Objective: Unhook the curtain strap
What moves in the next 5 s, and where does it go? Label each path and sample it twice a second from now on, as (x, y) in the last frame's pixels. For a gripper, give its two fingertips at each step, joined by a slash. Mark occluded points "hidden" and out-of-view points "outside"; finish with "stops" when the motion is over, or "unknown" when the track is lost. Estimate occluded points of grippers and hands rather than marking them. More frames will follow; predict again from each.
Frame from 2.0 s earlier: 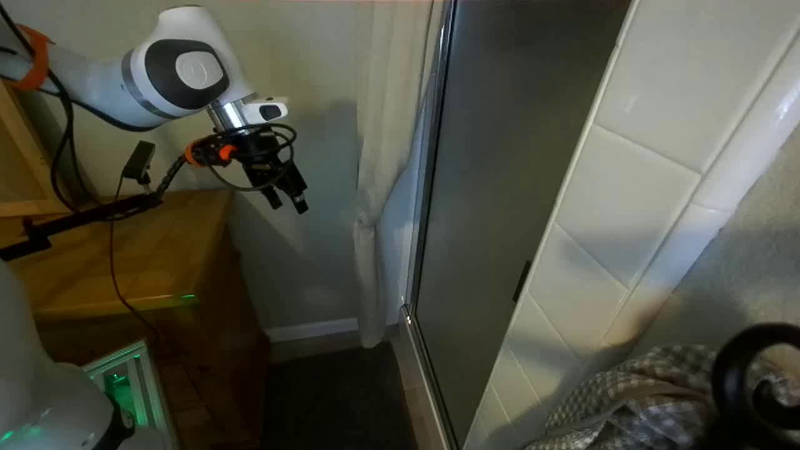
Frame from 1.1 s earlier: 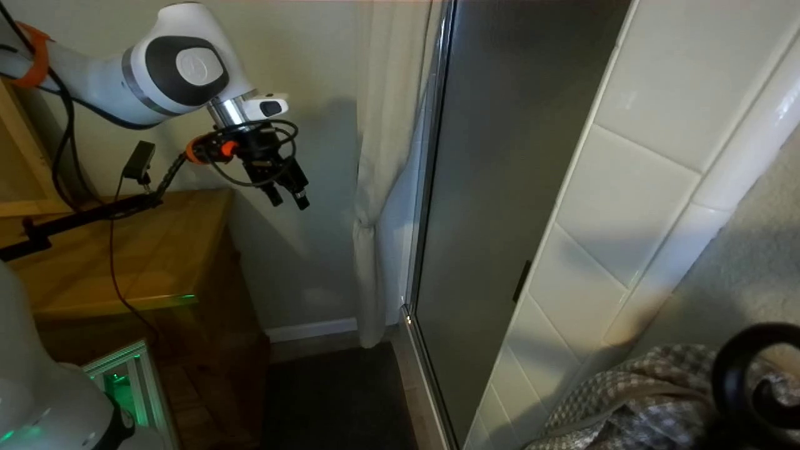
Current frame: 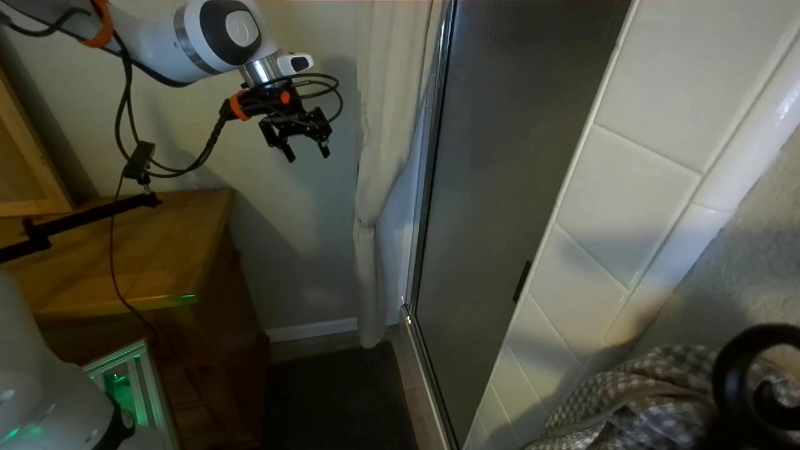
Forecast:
gripper: (327, 156)/(295, 160) (326, 156)/(294, 160) (322, 147)/(292, 148) (329, 143)/(301, 139) (331, 147)/(305, 141) (345, 141)/(319, 137) (347, 142)/(321, 138) (350, 141)/(324, 138) (357, 139)/(332, 136) (361, 143)/(336, 141) (365, 144)/(339, 143)

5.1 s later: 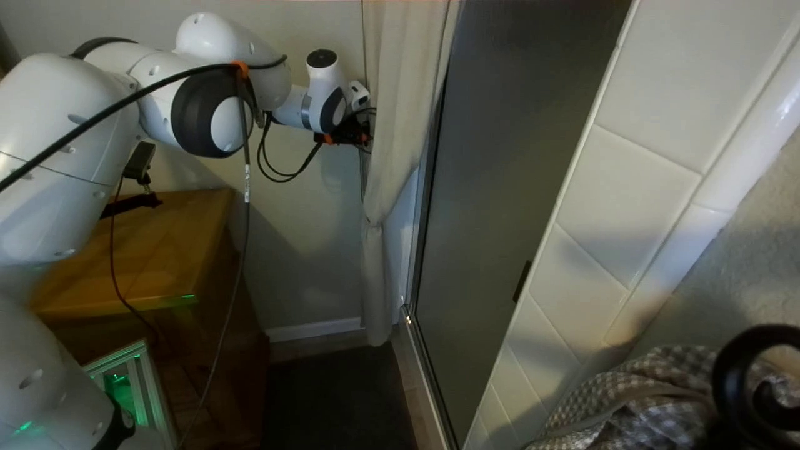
cream curtain: (398, 132) (396, 132) (397, 132) (399, 132) (400, 132) (395, 133) (396, 133) (395, 133) (390, 134) (385, 134) (381, 135)
gripper: (365, 144)/(339, 143) (363, 144)/(338, 142) (364, 149)/(338, 145) (368, 151)/(346, 149) (365, 153)/(346, 151) (363, 149)/(347, 146) (366, 149)/(352, 147) (357, 149)/(353, 149) (355, 150)/(355, 149) (362, 139)/(361, 139) (359, 134)/(358, 134)

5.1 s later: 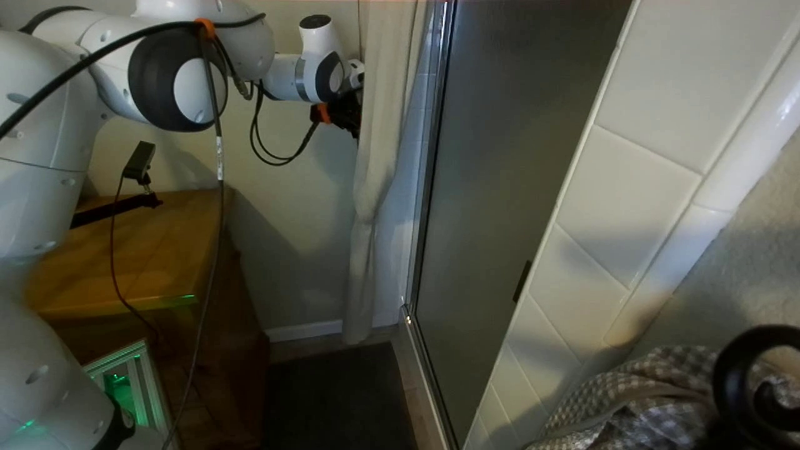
cream curtain: (380, 135) (387, 134) (394, 134) (394, 133) (394, 133) (393, 133) (387, 132) (383, 132) (385, 132) (394, 132) (400, 134)
curtain strap: (359, 194) (362, 194) (366, 194) (367, 193) (368, 192) (369, 190) (366, 188) (364, 184) (361, 190) (360, 200) (357, 218)
gripper: (357, 136)/(356, 136) (358, 139)/(357, 139) (360, 141)/(359, 141) (363, 137)/(362, 138) (363, 136)/(362, 136) (363, 133)/(362, 133) (363, 131)/(362, 131) (361, 118)/(361, 119) (359, 129)/(358, 129) (353, 149)/(352, 149) (348, 180)/(347, 180)

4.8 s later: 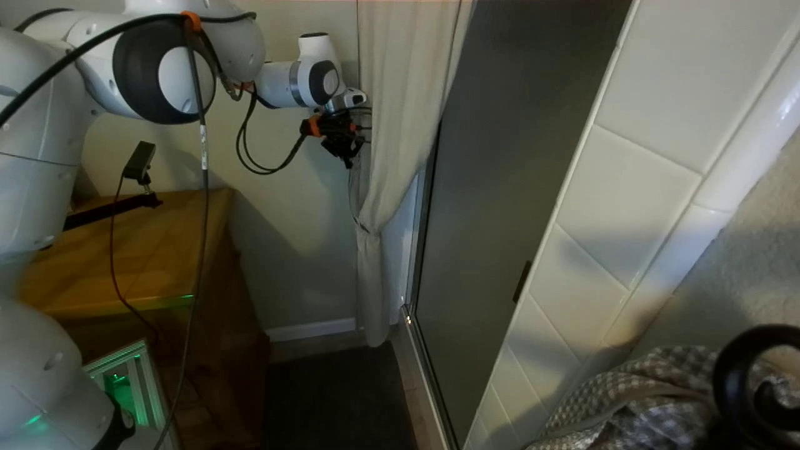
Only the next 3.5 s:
cream curtain: (399, 132) (401, 136) (401, 147) (401, 158) (401, 176) (401, 202) (407, 196) (413, 189)
curtain strap: (359, 210) (355, 230) (365, 252) (377, 274) (385, 290) hidden hidden hidden
gripper: (350, 167)/(349, 167) (345, 196)/(344, 196) (334, 221)/(333, 221) (330, 235)/(320, 234) (342, 215)/(320, 213) (356, 183)/(332, 180) (349, 177)/(329, 169) (309, 177)/(301, 170)

